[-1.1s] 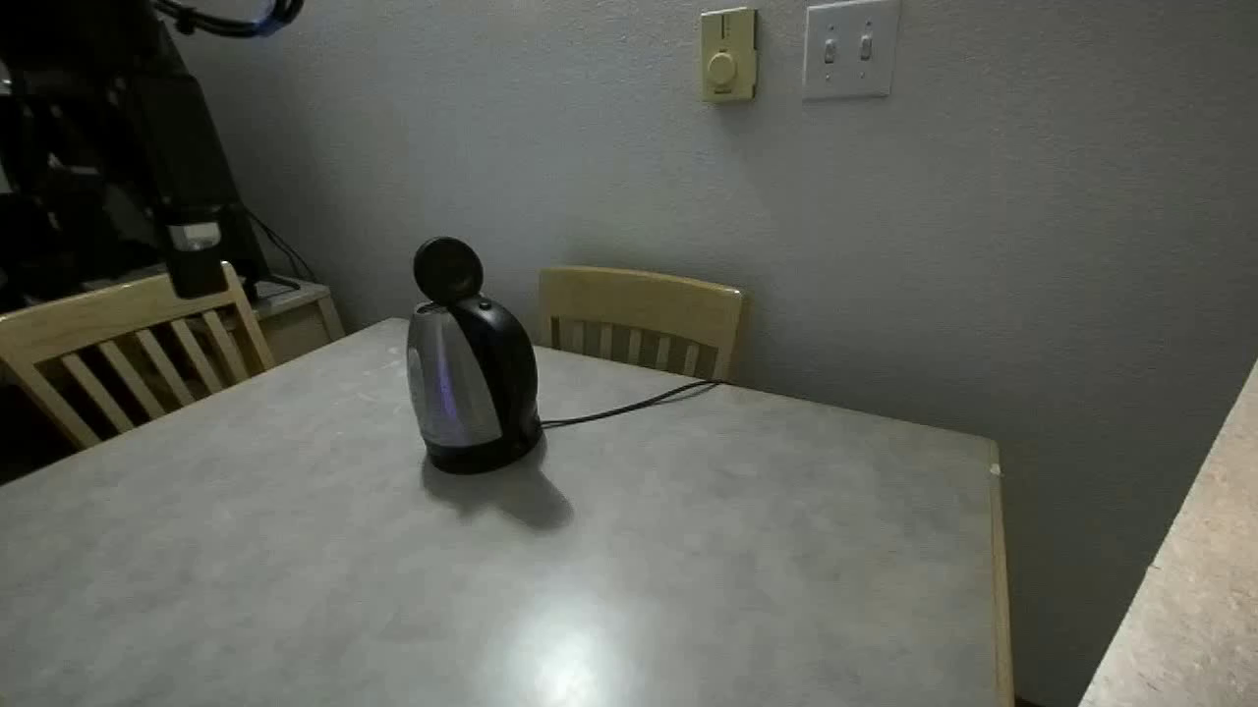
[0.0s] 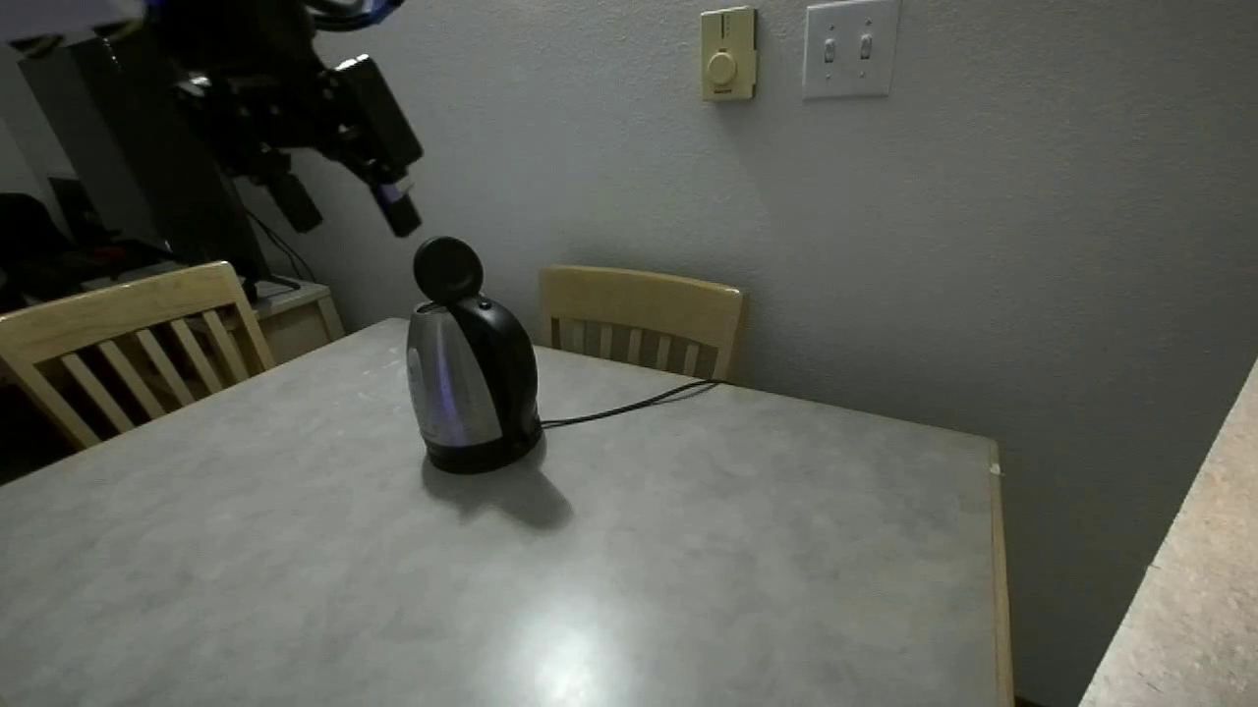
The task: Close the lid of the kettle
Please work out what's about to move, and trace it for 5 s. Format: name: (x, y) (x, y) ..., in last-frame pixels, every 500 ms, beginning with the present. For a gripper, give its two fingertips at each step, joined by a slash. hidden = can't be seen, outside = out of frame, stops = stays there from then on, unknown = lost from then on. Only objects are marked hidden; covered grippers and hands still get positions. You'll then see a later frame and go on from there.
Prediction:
round black kettle lid: (448, 269) (448, 269) (448, 269) (448, 269) (448, 269) (448, 269) (447, 271) (444, 276) (444, 283) (445, 296) (446, 300)
gripper: (409, 229)/(316, 229) (479, 207)/(391, 210) (485, 211)/(401, 212) (473, 224)/(390, 221) (454, 229)/(403, 227) (464, 232)/(456, 231) (470, 257)/(469, 257) (442, 277)/(441, 277) (441, 271)/(441, 270) (445, 292)/(445, 291) (437, 284)/(436, 284)

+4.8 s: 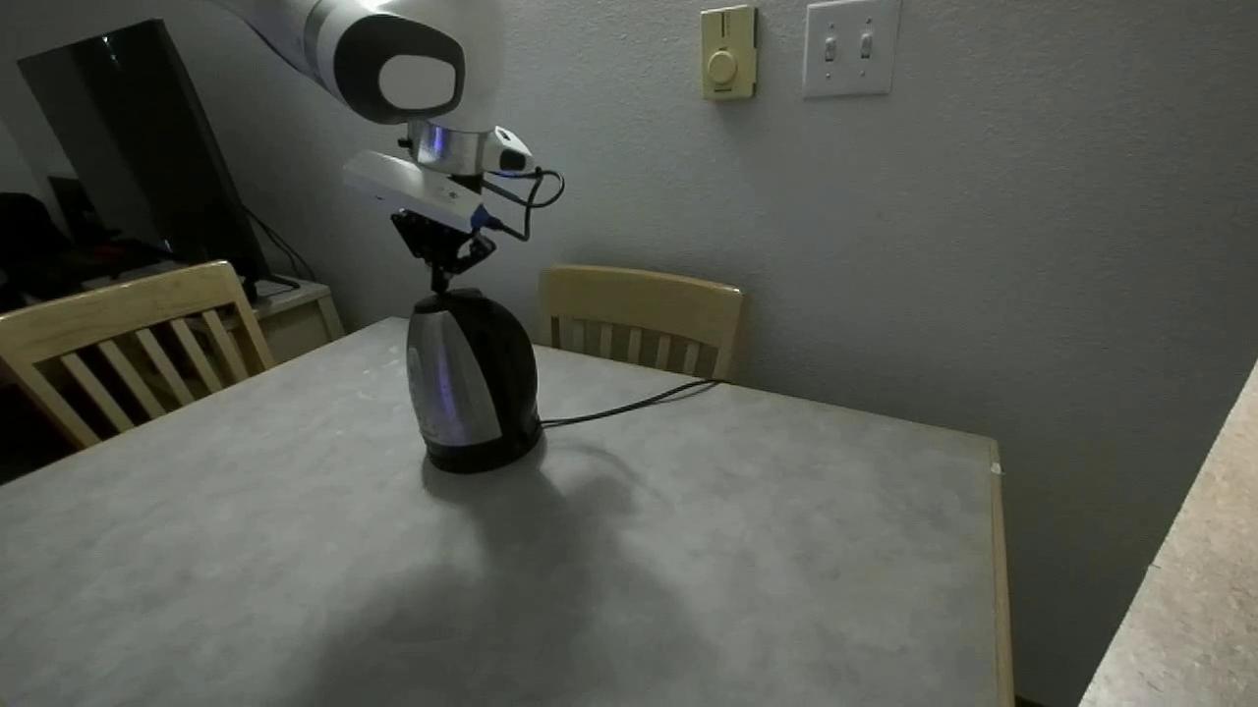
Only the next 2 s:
gripper: (441, 292)/(440, 291) (423, 254)/(423, 254) (406, 223)/(401, 223) (425, 221)/(386, 224) (439, 210)/(369, 215)

